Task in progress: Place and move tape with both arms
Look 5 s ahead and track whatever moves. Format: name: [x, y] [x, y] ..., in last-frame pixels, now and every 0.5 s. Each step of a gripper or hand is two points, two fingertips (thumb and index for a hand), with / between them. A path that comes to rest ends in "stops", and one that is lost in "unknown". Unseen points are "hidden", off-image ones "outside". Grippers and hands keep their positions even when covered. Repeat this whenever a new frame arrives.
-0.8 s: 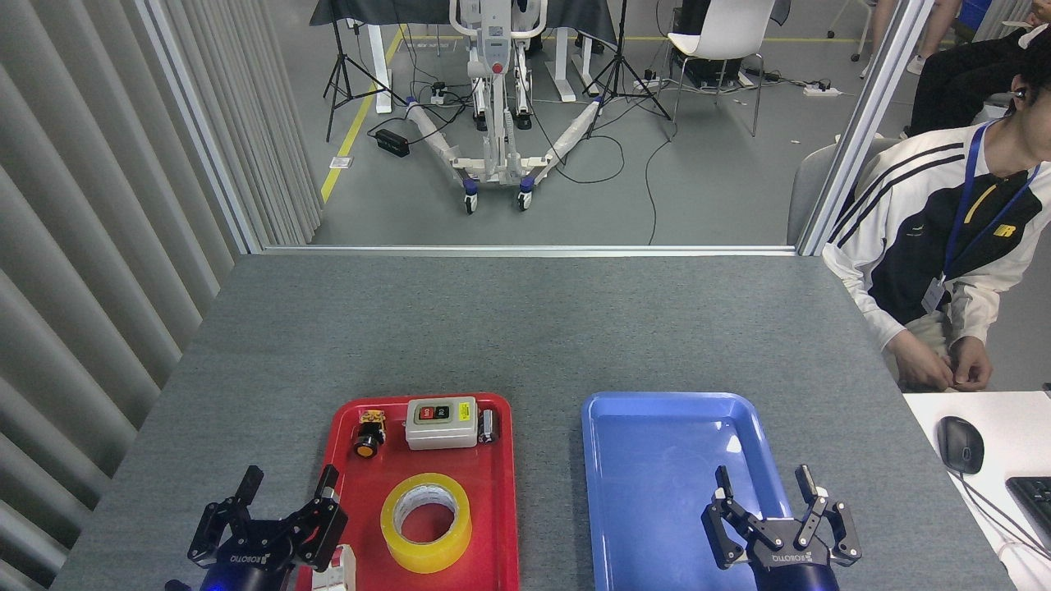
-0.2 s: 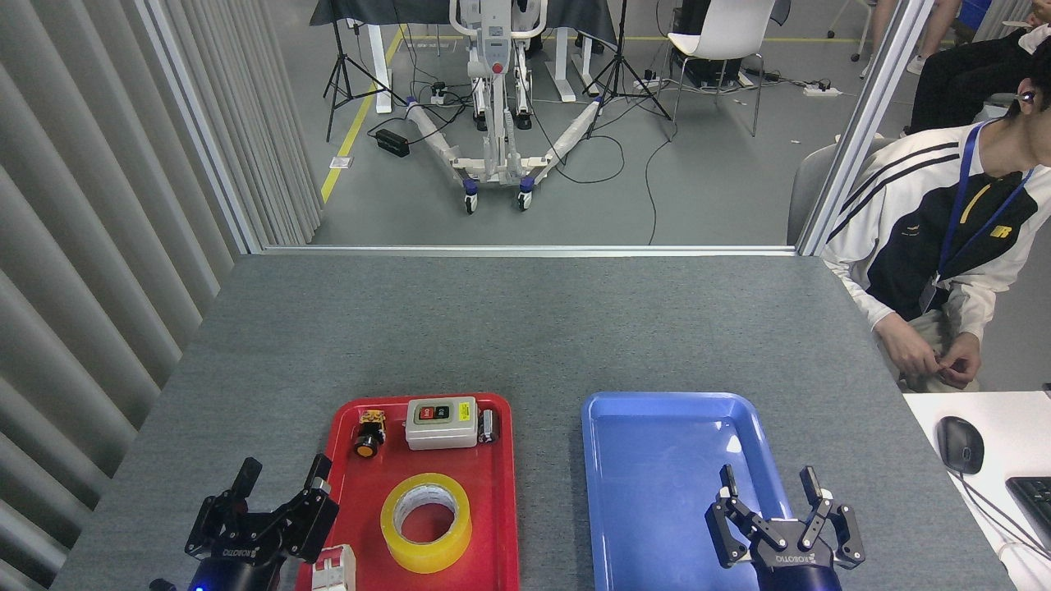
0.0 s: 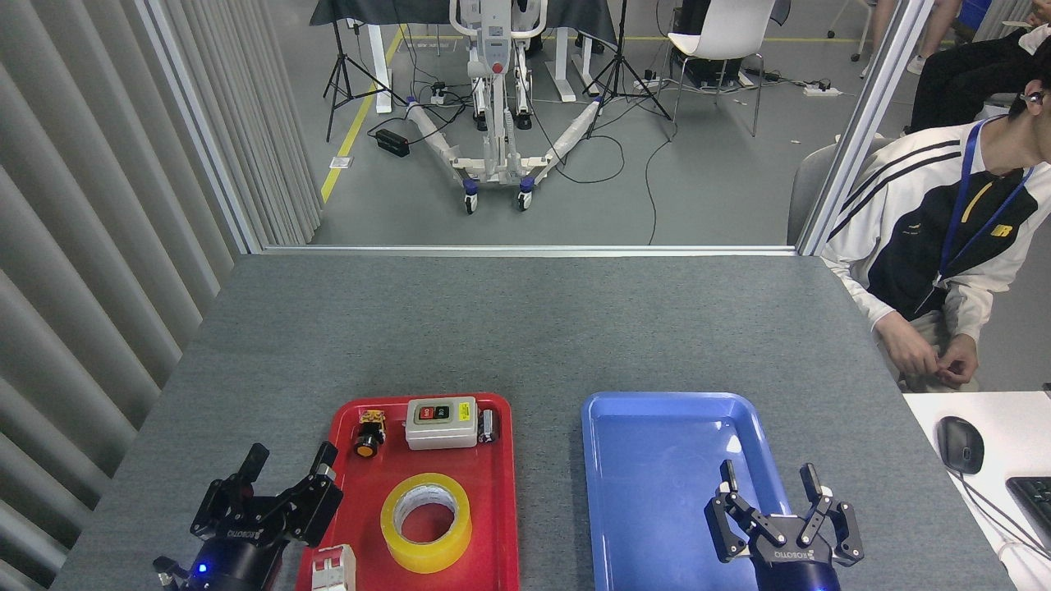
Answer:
yellow tape roll: [425, 522] [425, 522] [425, 522] [425, 522] [425, 522] [443, 522] [497, 466] [540, 436] [552, 470] [558, 498] [597, 491]
hand on the left: [936, 356]/[931, 371] [951, 370]/[949, 386] [954, 376]/[951, 389] [952, 377]/[951, 389] [962, 355]/[964, 370] [972, 353]/[975, 369] [966, 365]/[968, 381] [961, 376]/[961, 389] [958, 378]/[956, 391] stops
hand on the right: [941, 358]/[941, 374] [953, 362]/[958, 380] [954, 361]/[957, 379] [945, 359]/[946, 373] [958, 358]/[960, 376] stops
robot's left gripper: [272, 441]/[334, 441] [347, 452]/[403, 474] [346, 463]/[399, 490] [367, 479]/[420, 500] [380, 496]/[414, 508] [423, 505]/[423, 505] [517, 441]/[517, 441] [525, 413]/[525, 413] [545, 452]/[545, 452] [554, 461]/[563, 474] [503, 408]/[515, 433]
robot's right gripper: [799, 465]/[725, 463] [791, 466]/[718, 466] [789, 469]/[717, 469] [791, 470]/[718, 469] [792, 470]/[718, 470] [789, 470]/[715, 471] [770, 464]/[698, 478] [679, 474]/[630, 543] [578, 487]/[545, 539] [525, 538]/[524, 540] [551, 526]/[551, 526]

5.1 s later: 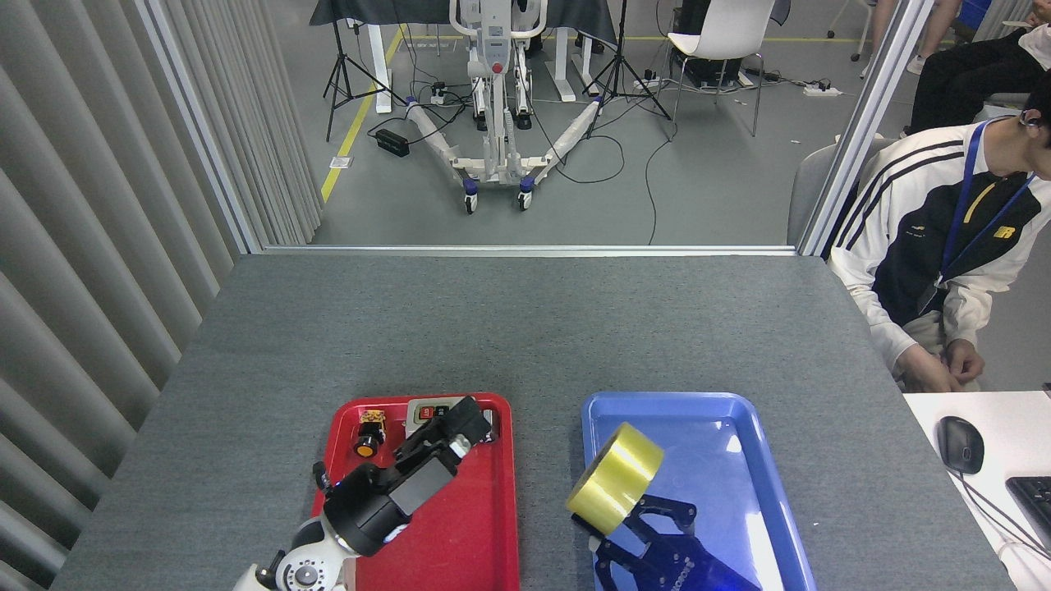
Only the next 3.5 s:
yellow tape roll: [616, 478] [725, 425] [741, 471] [726, 481] [691, 485] [649, 481] stops
hand on the left: [952, 378]/[949, 391] [951, 373]/[949, 389] [943, 369]/[939, 386] [945, 366]/[941, 383] [947, 364]/[943, 381] [948, 364]/[944, 381] [942, 365]/[938, 383] [933, 368]/[926, 387]
robot's left gripper: [471, 398]/[476, 416] [265, 390]/[298, 384] [239, 393]/[300, 389] [233, 395]/[286, 385] [229, 395]/[282, 385] [232, 395]/[285, 385] [241, 435]/[313, 437] [248, 448]/[319, 453]
robot's right gripper: [582, 505]/[582, 505] [686, 446]/[686, 446] [708, 492]/[705, 495] [719, 504]/[662, 537] [722, 485]/[664, 513] [738, 471]/[677, 492] [800, 436]/[727, 440] [798, 460]/[725, 462]

